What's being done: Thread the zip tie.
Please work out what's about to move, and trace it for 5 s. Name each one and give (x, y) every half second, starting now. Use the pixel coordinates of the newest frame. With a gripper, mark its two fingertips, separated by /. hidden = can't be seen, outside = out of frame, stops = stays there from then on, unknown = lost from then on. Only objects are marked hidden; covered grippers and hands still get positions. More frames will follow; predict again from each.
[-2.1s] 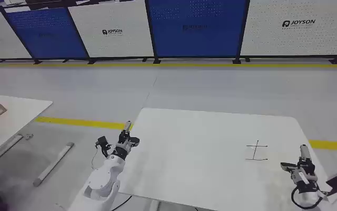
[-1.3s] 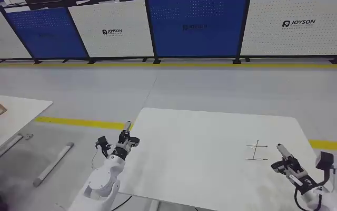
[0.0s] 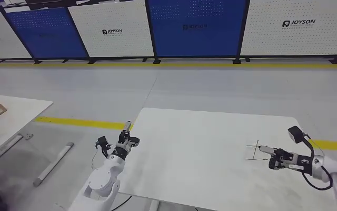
right gripper: (259, 147)/(270, 165) (265, 150)/(278, 167) (262, 149)/(278, 166) (260, 147)/(277, 166) (257, 146)/(275, 166) (259, 152)/(270, 165) (262, 156)/(269, 164) (263, 156)/(269, 163) (265, 158)/(268, 161) (269, 158)/(270, 160) (272, 157)/(274, 160)

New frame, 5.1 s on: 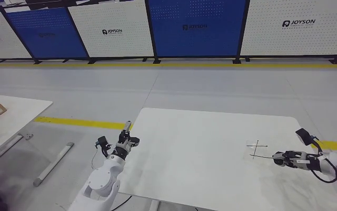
black zip tie: (262, 157) (253, 157) (245, 157) (235, 155) (222, 149) (210, 143) (211, 142) (206, 144) (202, 146) (201, 147) (199, 149)
left gripper: (130, 121)/(138, 140) (130, 121)/(138, 140) (130, 121)/(138, 140) (130, 121)/(138, 140) (130, 121)/(139, 140) (131, 121)/(140, 140) (156, 134)/(158, 156) (166, 140)/(168, 165) (172, 142)/(176, 170) (180, 142)/(184, 171) (183, 140)/(190, 169)
right gripper: (273, 157)/(274, 160) (264, 156)/(266, 159) (255, 156)/(257, 159) (245, 154)/(246, 156) (231, 148)/(233, 150) (217, 142)/(220, 144) (216, 140)/(219, 141) (213, 143)/(215, 143) (209, 146)/(211, 144) (208, 147)/(210, 145) (205, 148)/(207, 146)

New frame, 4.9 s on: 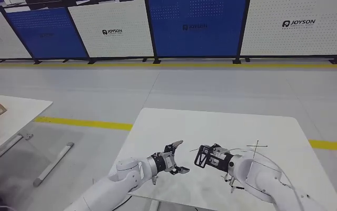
black zip tie: (200, 149) (199, 150) (199, 150) (199, 150) (196, 151) (190, 148) (188, 146) (186, 144) (186, 145) (189, 149) (193, 153)
left gripper: (183, 141)/(189, 170) (184, 138)/(191, 167) (189, 142)/(194, 160) (194, 149)/(196, 153) (195, 151)/(196, 153) (189, 147)/(191, 150) (187, 145)/(189, 148) (184, 142)/(186, 145) (184, 143)/(186, 146) (188, 147)/(189, 150) (191, 151)/(193, 153)
right gripper: (205, 148)/(207, 146) (205, 149)/(207, 147) (204, 149)/(206, 147) (204, 149)/(206, 147) (201, 154)/(209, 144) (205, 158)/(223, 137) (206, 157)/(225, 136) (209, 153)/(225, 141) (214, 150)/(224, 147) (206, 151)/(215, 153) (197, 152)/(206, 158)

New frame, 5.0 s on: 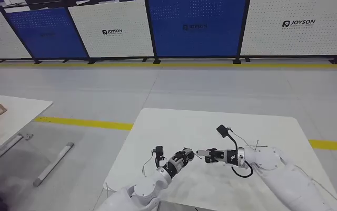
left gripper: (191, 151)/(193, 154) (190, 148)/(192, 151) (190, 148)/(192, 151) (190, 146)/(193, 154) (191, 144)/(193, 159) (193, 146)/(193, 164) (194, 147)/(193, 165) (194, 147)/(195, 165) (194, 146)/(195, 164) (195, 146)/(197, 160) (196, 150)/(198, 157)
right gripper: (197, 152)/(206, 159) (197, 151)/(206, 158) (198, 154)/(201, 157) (199, 155)/(201, 157) (200, 157)/(201, 158) stops

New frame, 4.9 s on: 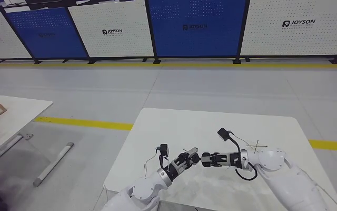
black zip tie: (192, 155) (195, 152) (194, 153) (194, 154) (191, 150) (186, 145) (177, 139) (169, 133) (163, 129) (161, 128) (166, 132)
left gripper: (197, 149)/(199, 158) (195, 152)/(196, 155) (194, 152)/(195, 156) (194, 152)/(195, 156) (191, 149)/(193, 153) (186, 144)/(188, 148) (177, 137)/(179, 142) (169, 132)/(172, 136) (162, 127)/(166, 132) (161, 126)/(164, 131) (167, 131)/(169, 135)
right gripper: (201, 159)/(203, 160) (201, 159)/(203, 160) (201, 159)/(203, 160) (200, 159)/(202, 160) (209, 152)/(215, 159) (214, 150)/(218, 159) stops

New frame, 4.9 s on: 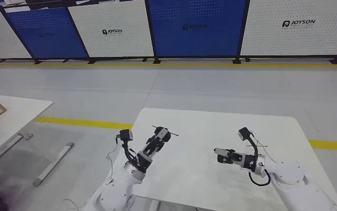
black zip tie: (165, 131) (170, 138) (168, 138) (172, 145) (170, 137) (167, 133) (165, 130) (167, 130) (172, 136) (172, 136) (175, 140)
left gripper: (166, 129)/(168, 133) (170, 137)/(172, 140) (169, 137)/(171, 140) (172, 143)/(172, 146) (170, 135)/(171, 139) (167, 132)/(169, 136) (165, 129)/(167, 133) (168, 128)/(170, 132) (172, 134)/(174, 138) (173, 135)/(173, 138) (176, 139)/(176, 142)

